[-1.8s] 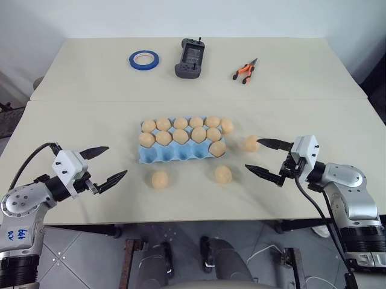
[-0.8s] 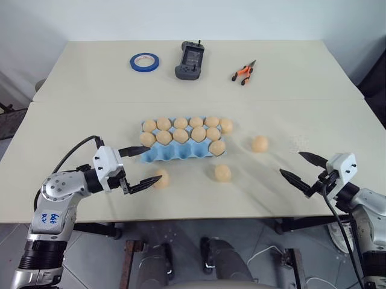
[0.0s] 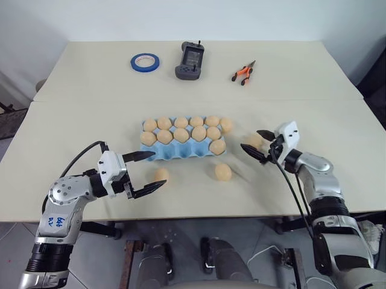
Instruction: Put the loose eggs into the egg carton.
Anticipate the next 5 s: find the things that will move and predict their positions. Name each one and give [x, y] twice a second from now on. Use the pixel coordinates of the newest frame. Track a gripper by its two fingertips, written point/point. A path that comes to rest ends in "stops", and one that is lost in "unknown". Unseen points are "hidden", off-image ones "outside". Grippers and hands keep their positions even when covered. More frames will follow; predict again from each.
brown egg: [255, 141] [253, 140] [213, 146] [199, 149] [200, 148] [200, 148] [202, 149] [199, 149] stops
brown egg: [223, 172] [222, 172] [222, 173] [223, 174] [223, 172] [223, 172] [224, 172] [206, 165] [187, 155] [181, 151] [180, 151]
left gripper: [156, 153]/[167, 180] [145, 148]/[160, 173] [135, 153]/[151, 176] [131, 154]/[148, 176] [146, 154]/[159, 178] [151, 154]/[163, 180] [148, 161]/[158, 187] [136, 157]/[151, 181] [124, 160]/[142, 181] [122, 159]/[142, 180] [134, 154]/[152, 175]
right gripper: [256, 131]/[240, 144] [243, 131]/[235, 138] [203, 128]/[195, 144] [217, 128]/[205, 150] [271, 157]/[258, 179] [267, 157]/[256, 181] [225, 160]/[220, 186] [205, 156]/[199, 176] [189, 144]/[182, 164] [207, 130]/[197, 153] [248, 129]/[232, 148]

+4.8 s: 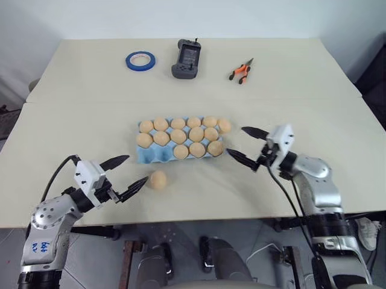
brown egg: [197, 150] [196, 149] [194, 148] [194, 150] [191, 148] [193, 144] [192, 143] [191, 143] [191, 143] hidden [191, 144]
brown egg: [224, 125] [222, 125] [221, 124] [222, 125] [218, 124] [220, 126] [220, 125] [219, 122] [206, 122] [159, 145] [159, 152]
blue egg carton: [180, 140] [178, 140] [177, 139] [176, 140] [174, 139] stops
left gripper: [130, 156]/[148, 176] [140, 151]/[157, 173] [146, 148]/[162, 171] [137, 149]/[155, 171] [135, 146]/[153, 168] [135, 145]/[154, 167] [136, 145]/[154, 167] [135, 145]/[153, 168] [125, 151]/[144, 172] [107, 165]/[129, 182] [107, 165]/[129, 183]
right gripper: [241, 128]/[226, 149] [258, 129]/[241, 148] [262, 127]/[245, 144] [226, 113]/[213, 130] [219, 115]/[209, 128] [218, 117]/[214, 122] [221, 117]/[214, 125] [224, 117]/[213, 128] [209, 117]/[201, 127] [163, 134]/[156, 151] [180, 128]/[174, 155]

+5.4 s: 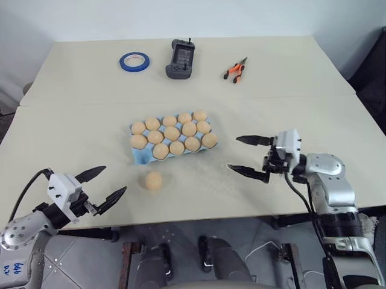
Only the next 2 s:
brown egg: [192, 144] [196, 143] [196, 143] [199, 143] [201, 143]
brown egg: [177, 148] [181, 148] [181, 147] [183, 147] [186, 146]
brown egg: [160, 151] [165, 151] [165, 150] [168, 149] [170, 149]
brown egg: [154, 181] [158, 179] [158, 178] [153, 162] [145, 140]
blue egg carton: [173, 137] [177, 137] [177, 136] [180, 136] [183, 135]
left gripper: [106, 167]/[127, 187] [109, 169]/[127, 190] [152, 169]/[163, 188] [155, 152]/[167, 165] [144, 129]/[158, 141]
right gripper: [236, 138]/[228, 166] [242, 155]/[238, 187] [237, 154]/[233, 187] [232, 153]/[228, 185] [228, 152]/[224, 184]

